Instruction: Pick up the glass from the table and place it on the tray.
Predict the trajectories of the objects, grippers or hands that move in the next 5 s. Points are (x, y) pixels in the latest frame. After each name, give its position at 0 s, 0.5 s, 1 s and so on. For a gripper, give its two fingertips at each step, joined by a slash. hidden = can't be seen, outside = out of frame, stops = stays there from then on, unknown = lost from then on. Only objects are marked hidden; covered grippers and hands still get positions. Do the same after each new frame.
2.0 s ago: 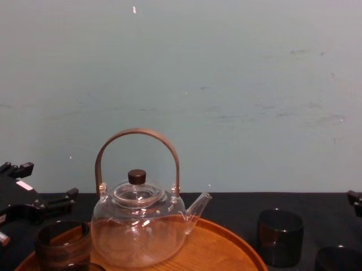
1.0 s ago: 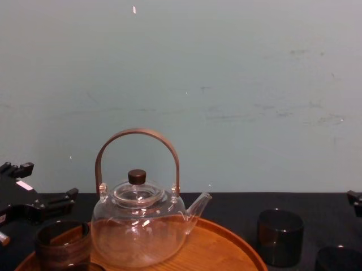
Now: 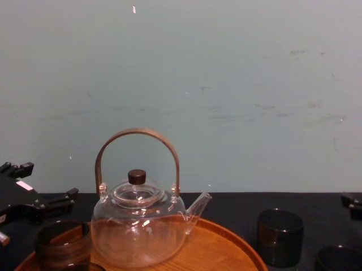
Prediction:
right gripper: (344, 199)/(361, 181) (335, 232)/(361, 210) (338, 259)/(361, 234) (338, 269)/(361, 246) (331, 270)/(359, 252) (324, 270)/(357, 259) (320, 270)/(355, 261) (319, 270)/(353, 260) (317, 270)/(351, 259) stops

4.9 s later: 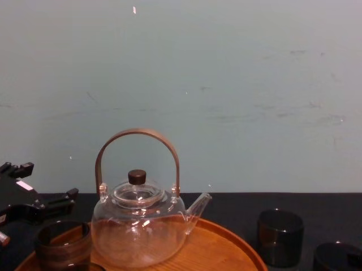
dark tinted glass: (338, 259) (338, 259) (338, 259) (338, 259) (338, 259) (341, 256) (327, 249) (276, 247) (225, 252) (195, 258) (185, 263)
right gripper: (317, 270)/(350, 259) (317, 270)/(350, 259) (317, 270)/(350, 259) (317, 270)/(350, 259) (317, 270)/(350, 259) (319, 270)/(352, 254) (299, 260)/(335, 235) (246, 262)/(282, 232) (198, 269)/(232, 240) (171, 270)/(204, 254) (162, 270)/(194, 263)

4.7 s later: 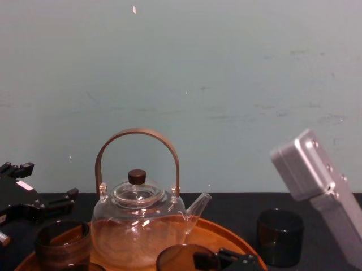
dark tinted glass: (187, 261) (184, 263) (180, 265) stops
right gripper: (164, 270)/(196, 260) (161, 270)/(193, 265) (158, 270)/(189, 270) (156, 270)/(189, 270) (156, 270)/(195, 255) (169, 258)/(211, 218) (209, 239)/(249, 200) (276, 244)/(315, 209) (312, 245)/(351, 218) (302, 241)/(339, 219) (289, 237)/(325, 219)

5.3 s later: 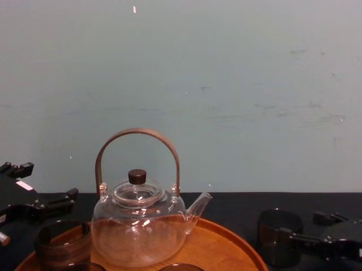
dark tinted glass: (280, 238) (279, 235) (279, 235) (279, 235) (279, 235) (279, 235) (276, 231) (262, 218) (247, 219) (230, 229) (214, 239)
right gripper: (280, 235)/(316, 217) (266, 228)/(300, 211) (260, 230)/(291, 214) (258, 232)/(288, 217) (257, 234)/(287, 220) (257, 234)/(287, 220) (254, 230)/(284, 216) (240, 218)/(269, 201) (225, 220)/(253, 201) (209, 231)/(238, 211) (193, 242)/(222, 221)

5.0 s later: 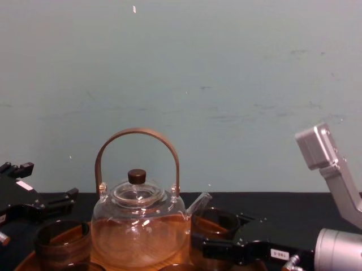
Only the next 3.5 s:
dark tinted glass: (214, 239) (216, 245) stops
right gripper: (193, 242)/(222, 221) (195, 248)/(223, 227) (196, 249)/(224, 227) (195, 247)/(225, 224) (220, 211)/(250, 189) (272, 190)/(305, 171) (310, 201)/(346, 183) (319, 207)/(355, 189)

